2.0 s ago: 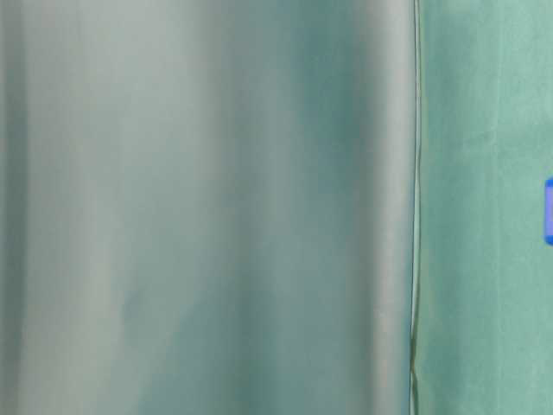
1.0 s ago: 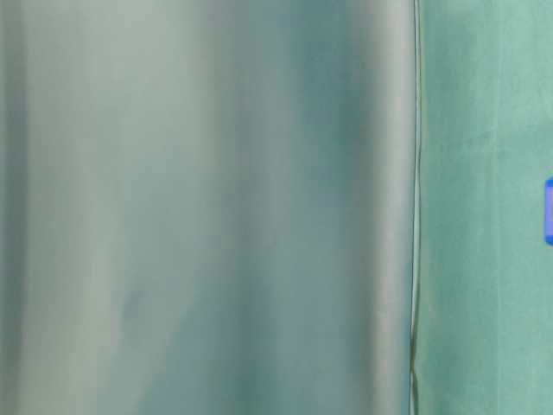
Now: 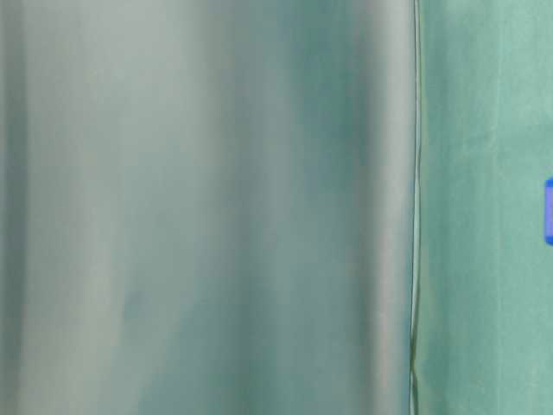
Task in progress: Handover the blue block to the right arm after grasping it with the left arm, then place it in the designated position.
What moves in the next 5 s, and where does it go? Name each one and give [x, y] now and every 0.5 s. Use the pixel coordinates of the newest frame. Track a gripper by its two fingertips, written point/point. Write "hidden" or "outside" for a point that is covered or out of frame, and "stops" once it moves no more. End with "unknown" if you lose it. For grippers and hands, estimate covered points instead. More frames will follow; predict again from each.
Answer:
left gripper: outside [107, 316]/[134, 298] [116, 217]/[142, 217] [170, 218]/[186, 221] [228, 232]/[232, 234] [219, 245]/[223, 235] [216, 251]/[219, 236] [216, 252]/[219, 236] [257, 247]/[253, 233] [365, 235]/[341, 226] [515, 215]/[465, 212]

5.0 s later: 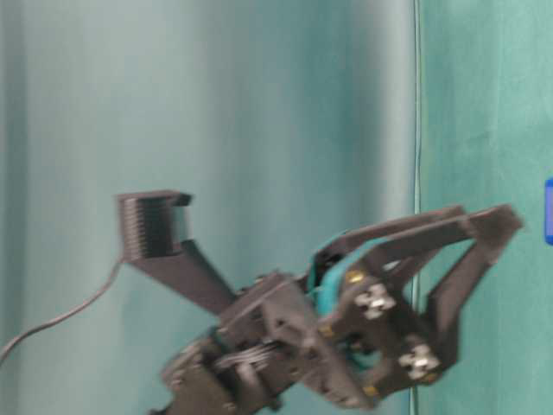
blue block: [550, 211] [550, 211] [549, 211] [548, 214] [546, 217] [432, 227] [224, 229] [151, 234] [147, 235] stops
left gripper: [518, 214]/[467, 212] [551, 207]/[531, 203] [551, 208]/[551, 202] [551, 205]/[551, 204] [551, 207]/[551, 207] [470, 207]/[453, 211] [253, 207]/[251, 215] [176, 213]/[185, 222] [171, 213]/[181, 224] stops

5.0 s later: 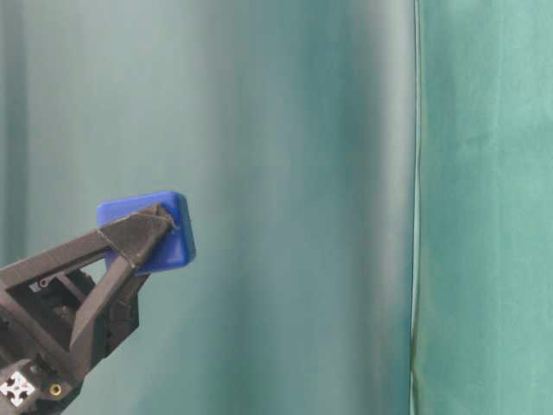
blue block: [146, 233] [146, 233] [146, 233] [80, 279] [76, 287] [74, 294] stops
left gripper: [169, 212]/[180, 222] [169, 212]/[180, 222] [169, 212]/[180, 222] [86, 254]/[113, 251] [79, 262]/[108, 257] [73, 271]/[103, 263] stops

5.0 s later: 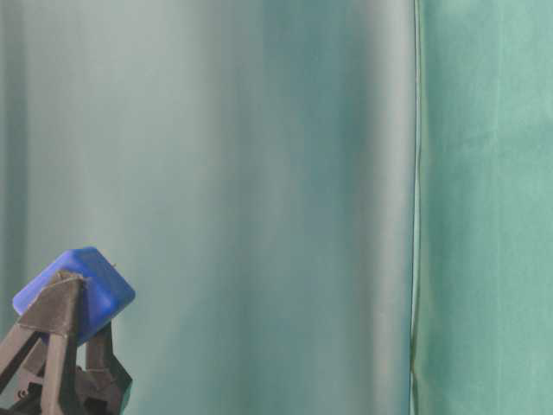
blue block: [74, 296] [74, 296] [77, 296] [73, 298] [62, 299] [62, 297] [61, 296] [52, 294] [61, 218] [53, 121] [54, 98]
left gripper: [73, 272]/[103, 265] [73, 272]/[103, 265] [76, 273]/[105, 265] [76, 275]/[105, 267] [74, 275]/[103, 268] [75, 274]/[104, 267] [75, 273]/[104, 266] [75, 280]/[109, 267] [59, 303]/[98, 286] [49, 326]/[90, 303] [49, 329]/[91, 306]
right gripper: outside [121, 0]/[22, 2] [112, 104]/[10, 128] [114, 246]/[11, 270] [120, 320]/[16, 342] [118, 322]/[21, 341] [117, 323]/[21, 341] [109, 321]/[14, 339] [118, 241]/[34, 264] [105, 148]/[26, 172] [91, 128]/[34, 151]

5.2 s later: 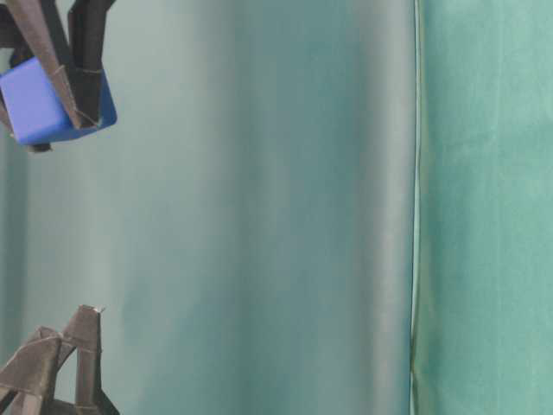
blue block: [57, 98] [61, 94] [53, 86] [53, 86] [53, 86] [53, 86] [53, 86] [77, 82] [117, 66] [160, 46] [282, 97]
right gripper: [86, 127]/[40, 150] [58, 128]/[63, 145] [45, 121]/[60, 139] [45, 121]/[60, 139] [46, 121]/[60, 139] [46, 121]/[60, 139] [46, 121]/[61, 139] [74, 118]/[87, 133] [122, 103]/[129, 115] [175, 83]/[174, 94] [308, 136]/[290, 143]

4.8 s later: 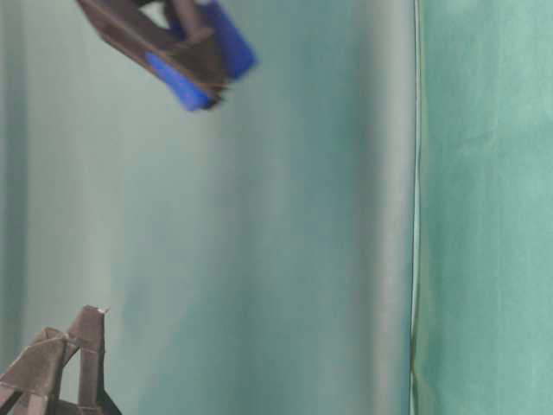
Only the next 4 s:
blue block: [200, 55] [366, 141] [496, 204] [544, 237] [547, 241] [547, 231] [549, 197] [548, 188] [548, 188]
right gripper: [219, 95]/[213, 105] [400, 179]/[370, 183] [530, 244]/[492, 242] [551, 284]/[551, 271] [551, 293]/[551, 278] [551, 294]/[551, 279] [547, 289]/[534, 275] [469, 259]/[430, 253] [289, 214]/[282, 215]

